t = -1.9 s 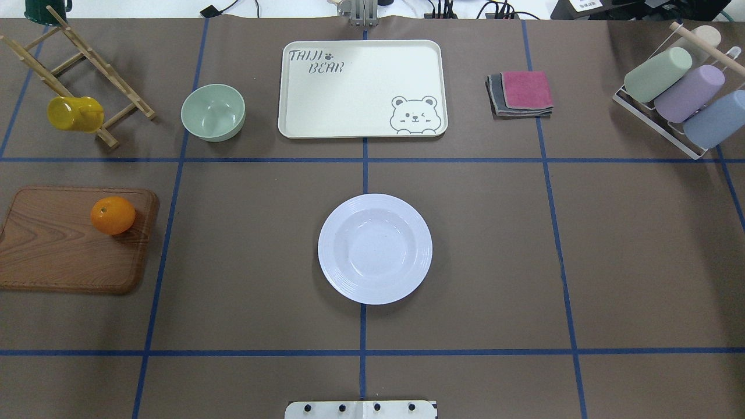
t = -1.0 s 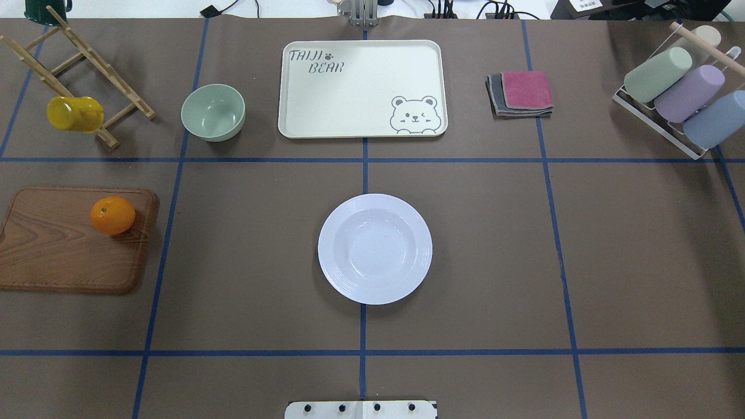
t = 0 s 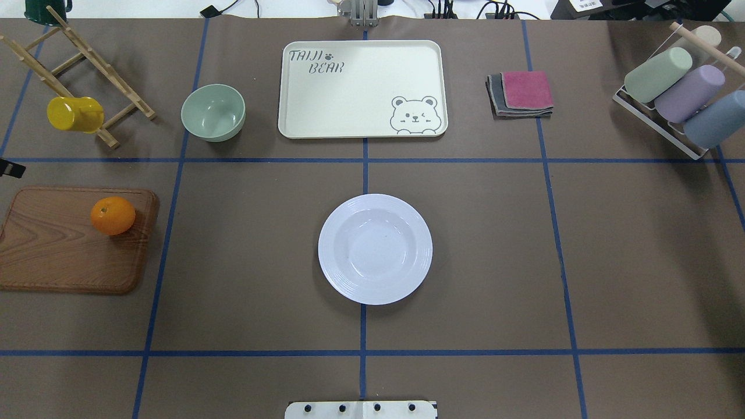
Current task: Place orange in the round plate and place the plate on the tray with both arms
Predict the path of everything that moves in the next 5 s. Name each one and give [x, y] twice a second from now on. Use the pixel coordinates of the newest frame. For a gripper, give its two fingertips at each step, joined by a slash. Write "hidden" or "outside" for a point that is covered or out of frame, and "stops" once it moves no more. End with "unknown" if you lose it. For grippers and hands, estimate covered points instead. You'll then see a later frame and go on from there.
orange: [113, 215] [113, 215] [113, 215] [117, 214] [155, 198] [239, 210] [327, 224] [364, 235] [371, 238] stops
robot's left gripper: outside/[22, 173] [66, 187]/[104, 200] [89, 201]/[127, 216] [94, 207]/[129, 221] [134, 194]/[165, 206] [238, 185]/[274, 192] [319, 222]/[357, 226] [356, 234]/[393, 237] [355, 231]/[399, 234] [297, 189]/[344, 198] [134, 117]/[178, 139]
robot's right gripper: outside outside outside outside [744, 185]/outside [696, 178]/[737, 183] [658, 174]/[693, 186] [623, 172]/[653, 190] [587, 167]/[613, 188] [559, 166]/[577, 196] [527, 185]/[541, 214]

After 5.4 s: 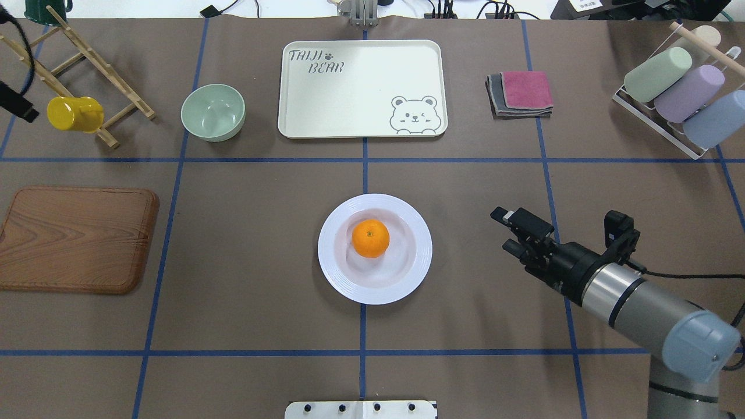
orange: [370, 239] [370, 239] [370, 239] [369, 237] [363, 230] [357, 216] [355, 178] [362, 120] [374, 75] [366, 59] [359, 59]
white round plate: [375, 249] [375, 249] [375, 249] [373, 248] [367, 240] [363, 225] [361, 190] [367, 135] [376, 87] [366, 68] [358, 69]
robot's left gripper: outside/[31, 117] outside outside outside outside outside outside outside stops
robot's right gripper: [494, 212]/[506, 241] [441, 259]/[454, 284] [422, 276]/[441, 301] [396, 264]/[417, 290] [387, 254]/[403, 276] [392, 249]/[394, 253] [394, 213]/[395, 215] [398, 157]/[398, 159] [401, 110]/[402, 112] [383, 85]/[383, 87] [370, 86]/[371, 89]

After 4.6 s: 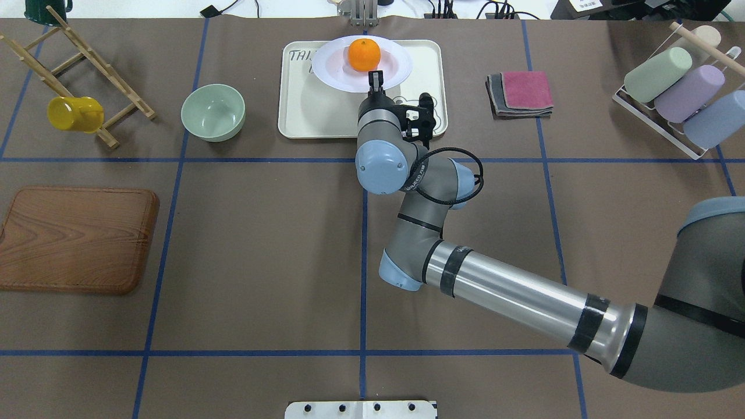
robot's right gripper: [377, 84]/[377, 86] [368, 85]/[370, 100] [386, 96]/[406, 131] [477, 87]/[512, 115] [600, 95]/[644, 108] [740, 131]/outside outside outside outside stops

